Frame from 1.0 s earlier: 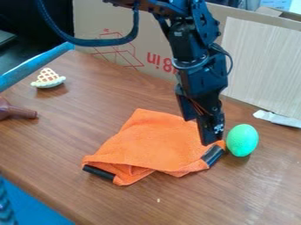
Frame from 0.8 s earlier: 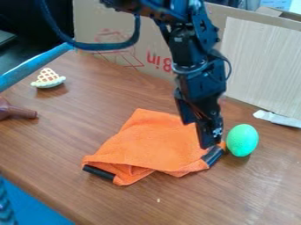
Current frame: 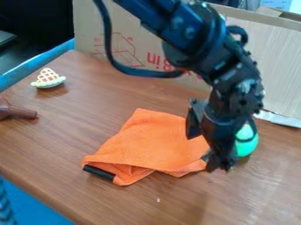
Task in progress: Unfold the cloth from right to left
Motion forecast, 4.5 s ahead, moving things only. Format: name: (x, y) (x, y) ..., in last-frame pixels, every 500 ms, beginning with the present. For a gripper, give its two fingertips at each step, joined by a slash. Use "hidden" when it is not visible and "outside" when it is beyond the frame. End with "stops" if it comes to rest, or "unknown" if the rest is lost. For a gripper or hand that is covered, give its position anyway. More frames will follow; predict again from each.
orange cloth: (153, 147) (153, 147) (153, 147) (153, 146) (152, 146) (147, 146) (141, 143) (134, 140) (123, 138) (110, 137)
black robot gripper: (189, 139)/(209, 171) (195, 143)/(214, 175) (199, 146)/(217, 177) (204, 148)/(220, 173) (208, 156)/(212, 163) (192, 155)/(196, 160) (147, 137)/(151, 141) (101, 120)/(106, 123) (71, 110)/(75, 113) (44, 102)/(47, 106)

